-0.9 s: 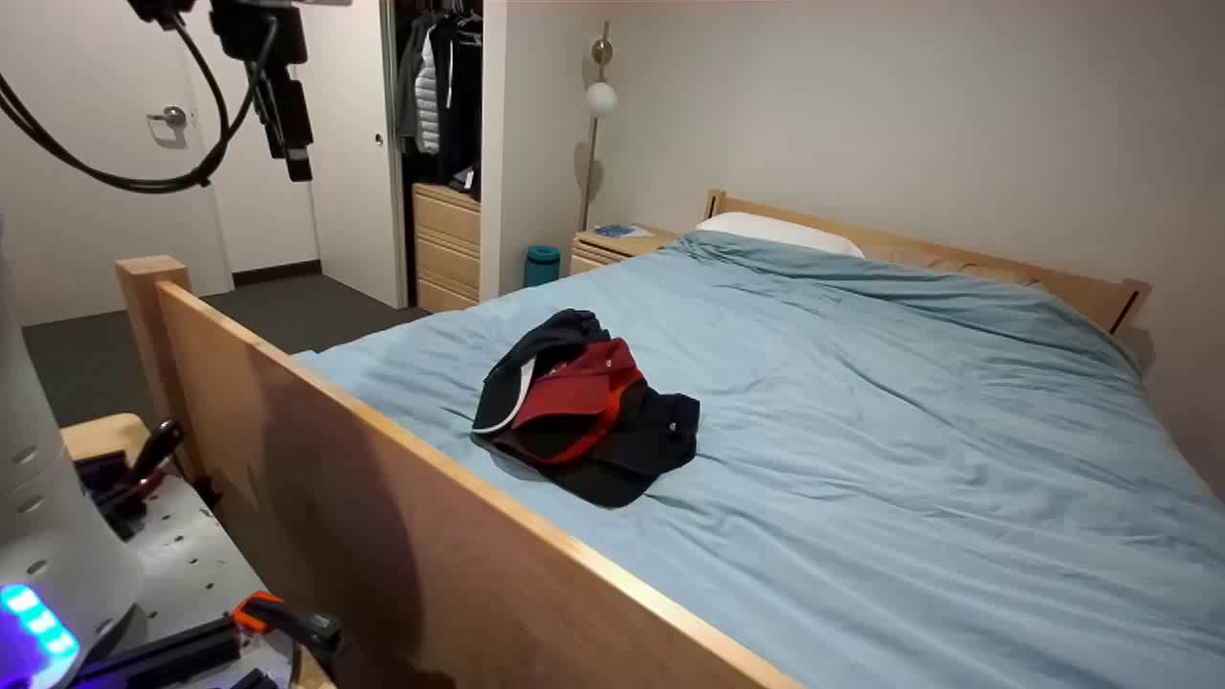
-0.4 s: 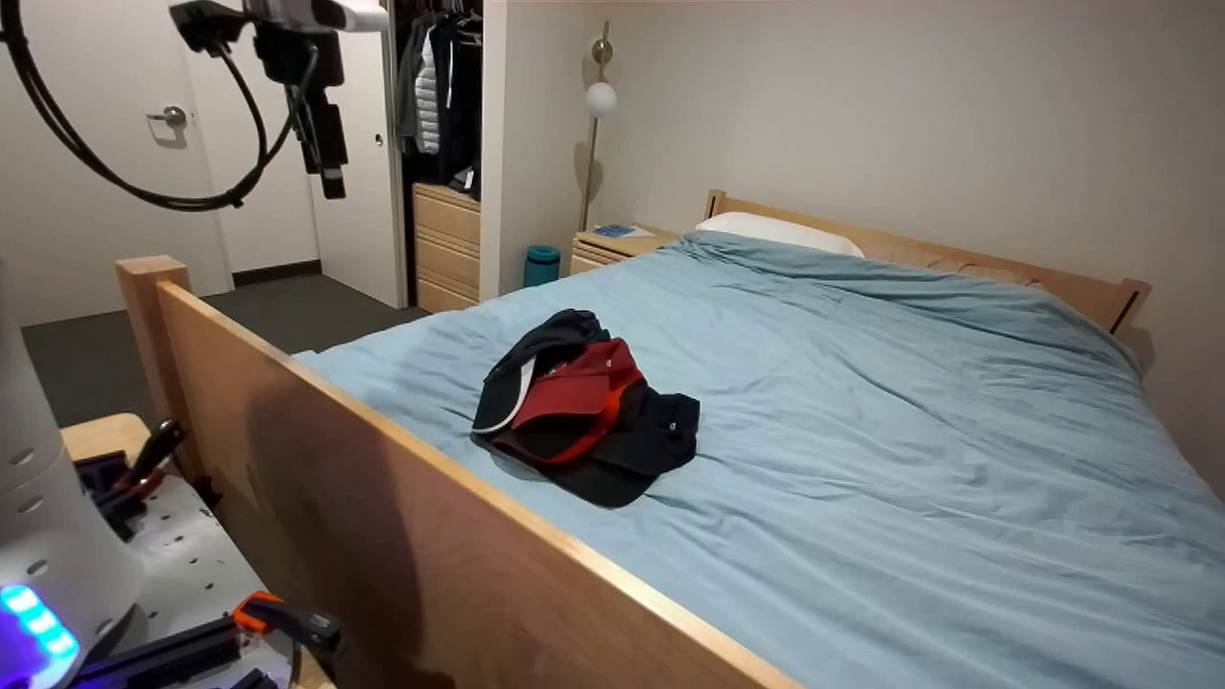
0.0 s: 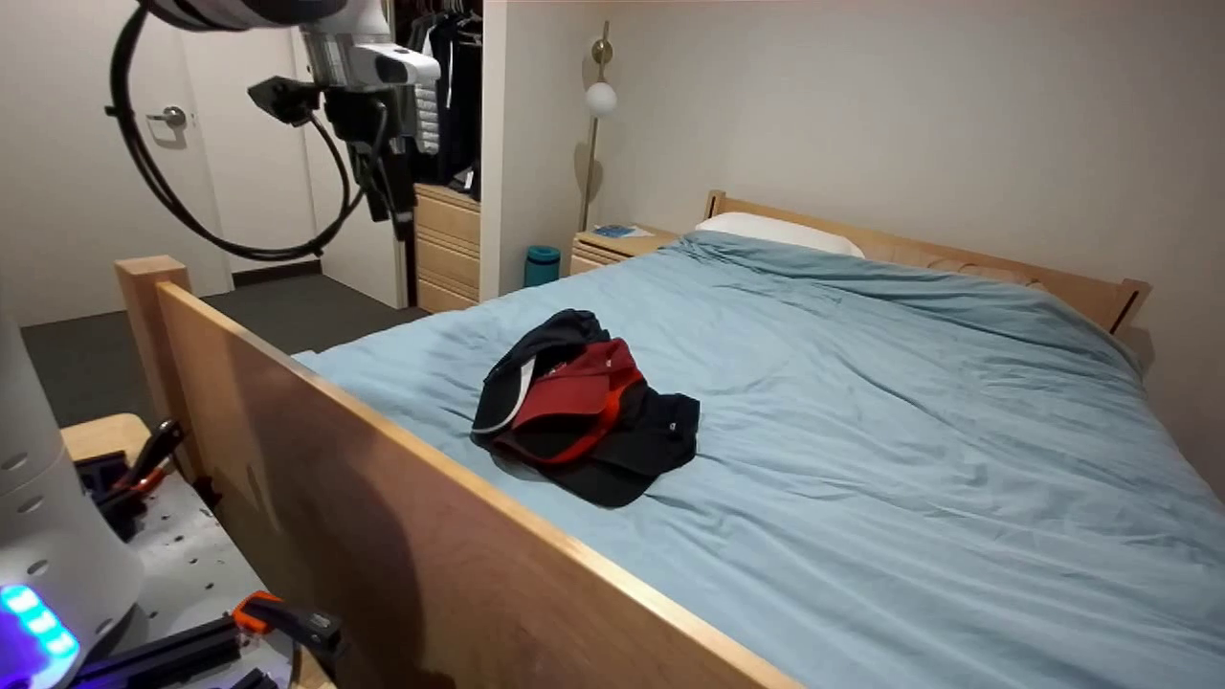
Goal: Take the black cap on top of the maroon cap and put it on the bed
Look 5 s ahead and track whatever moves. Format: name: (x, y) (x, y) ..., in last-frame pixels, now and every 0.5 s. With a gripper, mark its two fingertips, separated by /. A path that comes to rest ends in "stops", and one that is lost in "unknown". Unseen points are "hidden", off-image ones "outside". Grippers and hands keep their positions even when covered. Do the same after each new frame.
black cap with white trim: (534, 364) (534, 364) (534, 364) (534, 364) (534, 364) (534, 364) (534, 364) (534, 364) (534, 364) (517, 342) (497, 312)
gripper: (407, 239)/(384, 222) (424, 247)/(400, 235) (472, 275)/(446, 261) (504, 282)/(471, 275) (530, 309)/(496, 301) (542, 333)/(513, 324) (565, 331)/(530, 323) (565, 337)/(540, 331) (560, 339)/(553, 337) (558, 330)/(557, 329) (487, 248)/(487, 247)

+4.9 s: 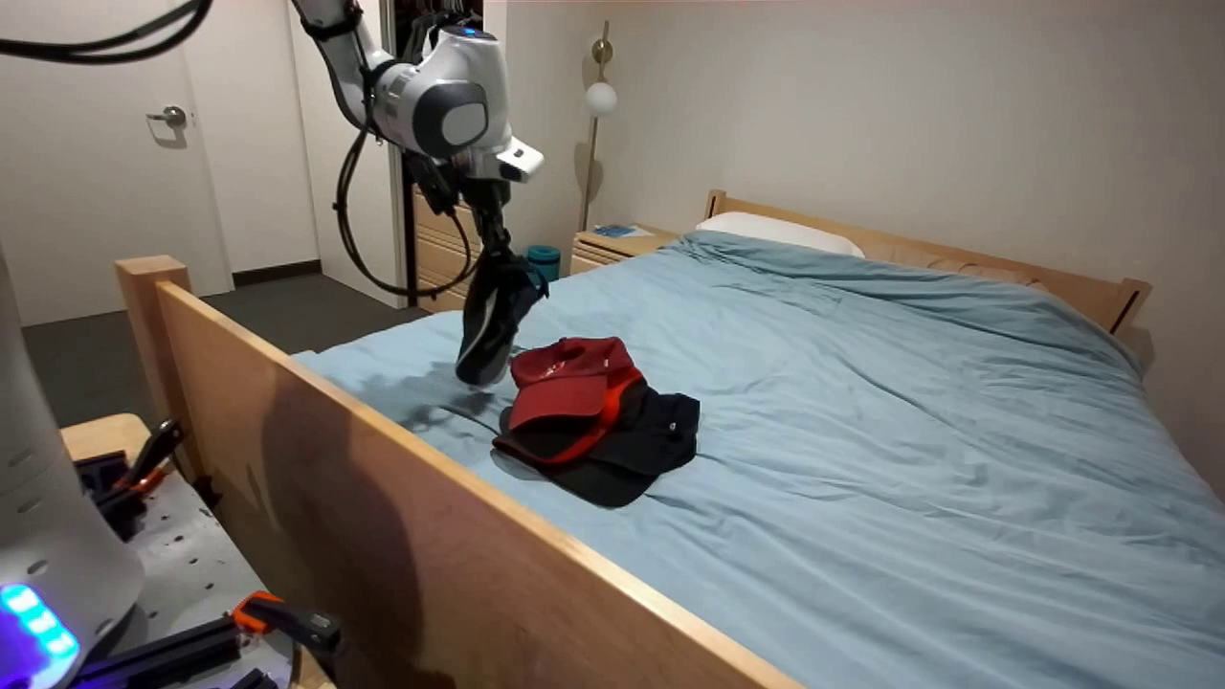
black cap with white trim: (498, 316) (495, 284) (493, 252) (499, 245) (510, 255) (530, 241) (555, 212) (551, 235) (526, 281) (523, 312) (526, 326)
gripper: (494, 262)/(493, 262) (486, 203)/(485, 202) (495, 199)/(495, 198) (495, 199)/(495, 198) (512, 210)/(513, 209) (519, 211)/(520, 211) (554, 172)/(555, 171) (547, 198)/(548, 197) (528, 248)/(528, 248) (528, 274)/(534, 266) (520, 234)/(536, 207)

